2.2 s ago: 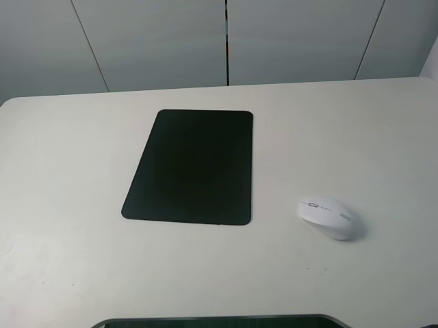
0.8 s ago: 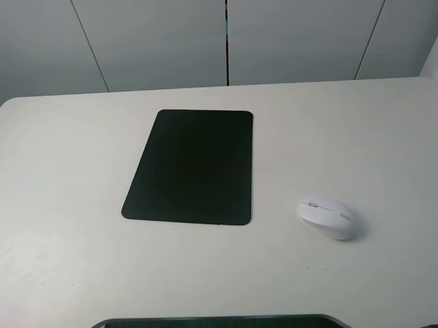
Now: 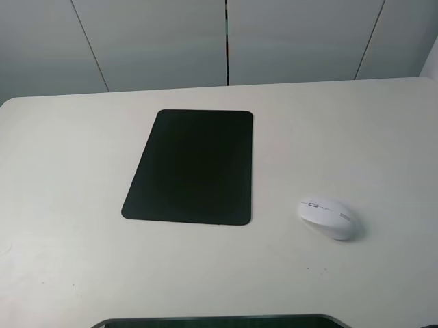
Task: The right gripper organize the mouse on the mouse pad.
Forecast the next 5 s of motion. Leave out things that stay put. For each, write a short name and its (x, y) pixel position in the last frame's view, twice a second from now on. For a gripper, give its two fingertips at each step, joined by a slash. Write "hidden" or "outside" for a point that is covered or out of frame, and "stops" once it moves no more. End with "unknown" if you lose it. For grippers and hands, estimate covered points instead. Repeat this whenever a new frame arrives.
right gripper: outside outside outside outside (346, 205)/(371, 173) (325, 213)/(349, 180) (319, 220)/(343, 185) (320, 225)/(343, 191) (321, 231)/(344, 196) (321, 237)/(344, 201) (320, 239)/(342, 203)

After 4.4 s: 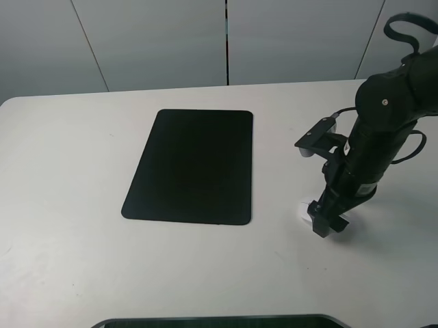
white computer mouse: (326, 218) (326, 218) (327, 217) (329, 215) (330, 214) (331, 208) (329, 170) (300, 141) (263, 128) (227, 129) (211, 137)
right gripper: (322, 236)/(344, 201) (320, 239)/(343, 203) (320, 237)/(340, 205) (323, 232)/(338, 207) (323, 231)/(339, 206) (324, 224)/(340, 199) (316, 186)/(337, 165) (283, 153)/(315, 139) (244, 138)/(281, 130) (210, 137)/(244, 133) (194, 145)/(227, 140)

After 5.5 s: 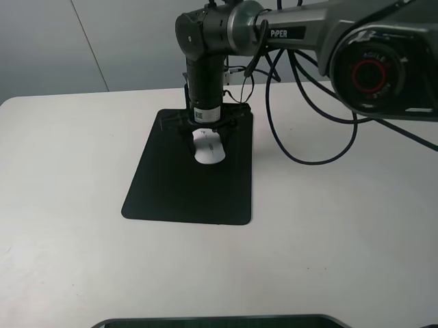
right gripper: (192, 154)/(224, 148) (196, 157)/(227, 151) (196, 158)/(228, 152) (193, 158)/(227, 151) (187, 161)/(229, 149) (182, 144)/(228, 130) (185, 91)/(236, 72) (237, 82)/(297, 58) (287, 95)/(353, 68) outside outside

